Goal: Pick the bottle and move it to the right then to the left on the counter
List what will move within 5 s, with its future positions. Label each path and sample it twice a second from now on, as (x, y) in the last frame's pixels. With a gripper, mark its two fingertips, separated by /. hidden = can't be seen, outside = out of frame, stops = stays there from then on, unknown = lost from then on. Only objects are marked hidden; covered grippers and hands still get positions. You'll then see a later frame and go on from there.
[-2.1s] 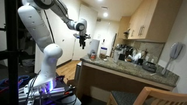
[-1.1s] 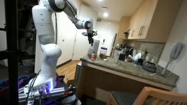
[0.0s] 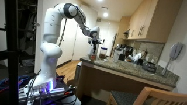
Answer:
small bottle with orange label: (93, 56) (93, 56) (93, 56) (93, 56) (93, 56) (93, 56) (93, 56) (93, 56) (93, 56) (94, 54) (97, 47)
gripper: (95, 52)/(94, 49) (95, 54)/(94, 52) (94, 54)/(93, 51) (97, 55)/(95, 53) (96, 55)/(94, 52) (96, 55)/(94, 52) (95, 55)/(94, 53) (94, 55)/(93, 52) (94, 55)/(94, 54) (94, 54)/(94, 53) (99, 44)/(98, 43)

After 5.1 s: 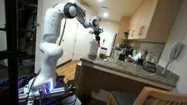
small bottle with orange label: (98, 45) (106, 44) (110, 46) (111, 50) (111, 55) (110, 58) (109, 60) stops
gripper: (99, 43)/(98, 43) (107, 42)/(106, 41) (110, 43)/(109, 42) (113, 50)/(113, 48) (111, 55)/(112, 54) (111, 57)/(111, 55) (110, 59)/(110, 57) (110, 57)/(110, 54) (110, 48)/(110, 47) (106, 36)/(106, 34) (107, 42)/(108, 40)

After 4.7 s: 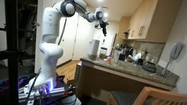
small bottle with orange label: (109, 60) (109, 60) (109, 60) (109, 60) (109, 60) (109, 60) (109, 60) (109, 60) (109, 60) (109, 60) (107, 56)
gripper: (106, 36)/(106, 34) (108, 46)/(109, 45) (108, 50)/(111, 48) (108, 52)/(111, 51) (109, 55)/(111, 53) (108, 56)/(111, 54) (108, 57)/(111, 55) (108, 58)/(111, 56) (108, 58)/(111, 56) (108, 60)/(110, 59) (108, 58)/(109, 57)

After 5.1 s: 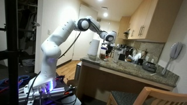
small bottle with orange label: (107, 55) (98, 48) (97, 50) (96, 50) (93, 48) (95, 46) (96, 44) (96, 40) (95, 37) (98, 48) (94, 53)
gripper: (107, 56)/(108, 55) (98, 47)/(100, 48) (97, 51)/(98, 51) (97, 51)/(98, 51) (93, 49)/(94, 49) (94, 49)/(95, 50) (99, 50)/(100, 50) (96, 39)/(96, 38) (95, 36)/(96, 36) (98, 49)/(98, 48) (94, 54)/(94, 53)

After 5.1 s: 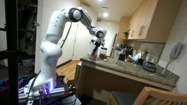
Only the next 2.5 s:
small bottle with orange label: (93, 54) (95, 56) (96, 57) stops
gripper: (94, 54)/(94, 53) (95, 55)/(95, 54) (96, 58)/(96, 57) (97, 58)/(97, 57) (97, 57)/(97, 55) (98, 53)/(98, 51)

